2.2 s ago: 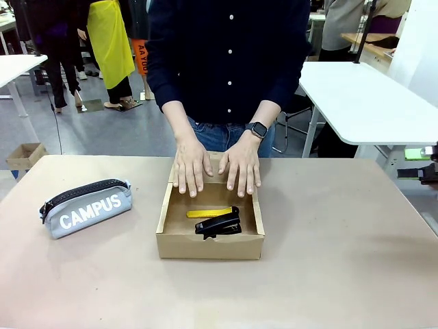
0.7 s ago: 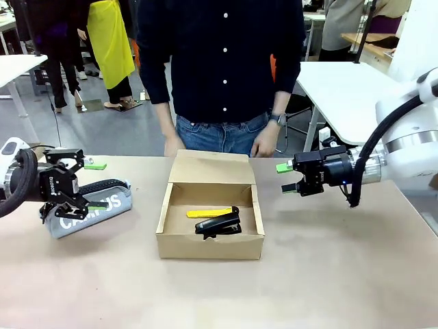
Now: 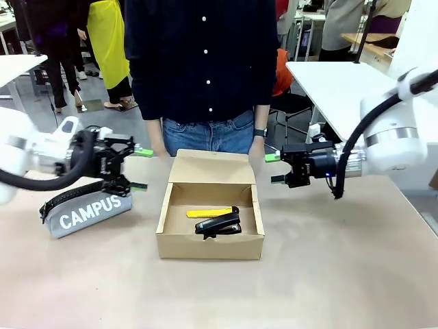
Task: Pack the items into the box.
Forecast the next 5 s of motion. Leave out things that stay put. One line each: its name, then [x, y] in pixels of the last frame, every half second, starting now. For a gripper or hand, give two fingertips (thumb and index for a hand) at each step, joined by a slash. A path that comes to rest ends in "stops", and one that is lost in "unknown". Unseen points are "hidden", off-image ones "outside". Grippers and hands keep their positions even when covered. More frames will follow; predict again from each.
brown cardboard box with hinged lid: [211, 211] [213, 210] [213, 209] [213, 210] [213, 208] [214, 197] [214, 196] [214, 195] [214, 198] [213, 206] [213, 215]
hand on the left: [169, 162]/[165, 174] outside outside outside outside outside outside outside outside [184, 161]/[178, 172] [184, 161]/[179, 172]
hand on the right: [248, 160]/[253, 171] outside outside outside outside outside outside outside outside outside [259, 159]/[264, 170]
robot's left gripper: [153, 157]/[148, 187] [182, 158]/[174, 185] [180, 163]/[173, 190] [185, 158]/[179, 185] [189, 157]/[184, 184] [201, 144]/[197, 171] [190, 129]/[190, 156] [187, 130]/[188, 157] [183, 133]/[187, 156] [173, 151]/[186, 159] [163, 169]/[180, 169]
robot's right gripper: [270, 181]/[265, 160] [248, 183]/[240, 162] [239, 188]/[231, 167] [238, 187]/[230, 166] [239, 180]/[231, 158] [243, 166]/[236, 144] [243, 161]/[238, 143] [243, 163]/[239, 146] [242, 158]/[239, 146] [244, 160]/[248, 164] [249, 166]/[255, 179]

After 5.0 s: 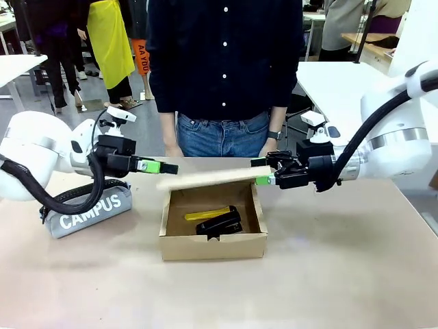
hand on the left: [184, 161]/[179, 172] [185, 161]/[179, 172] [185, 161]/[180, 172] [185, 162]/[180, 173] [185, 162]/[180, 173] [185, 162]/[180, 173] [185, 162]/[180, 173] [185, 162]/[180, 173] [185, 162]/[180, 173] [182, 162]/[177, 174] [175, 163]/[171, 176]
robot's left gripper: [163, 169]/[180, 169] [149, 181]/[170, 181] [127, 172]/[152, 171] [125, 169]/[148, 161] [171, 204]/[184, 185] [185, 224]/[193, 204] [179, 213]/[187, 193] [114, 175]/[130, 173] [42, 155]/[54, 171] [37, 153]/[48, 171] [38, 153]/[50, 171]
robot's right gripper: [249, 166]/[255, 179] [252, 169]/[258, 182] [288, 165]/[296, 178] [284, 160]/[290, 174] [234, 181]/[238, 199] [231, 200]/[237, 220] [239, 190]/[245, 210] [291, 166]/[290, 169] [350, 165]/[353, 150] [362, 182]/[368, 165] [363, 178]/[369, 161]

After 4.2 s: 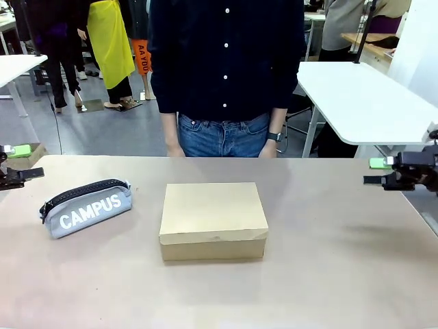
brown cardboard box with hinged lid: [214, 221] [214, 221] [214, 221] [216, 217] [222, 209] [228, 201] stops
hand on the left: [185, 162]/[180, 173] [179, 163]/[174, 175] [173, 163]/[168, 176] [168, 164]/[167, 178] [165, 163]/[172, 180] [162, 163]/[178, 182] [173, 161]/[184, 176] [194, 158]/[191, 165] [194, 162]/[191, 171] [196, 164]/[192, 173] [197, 155]/[172, 164]
hand on the right: [259, 160]/[264, 171] [263, 161]/[263, 173] [268, 162]/[262, 174] [272, 161]/[263, 175] [274, 158]/[266, 174] [277, 154]/[268, 174] [271, 155]/[267, 174] [259, 160]/[261, 173] [253, 164]/[261, 177] [253, 165]/[261, 177] [255, 152]/[285, 164]

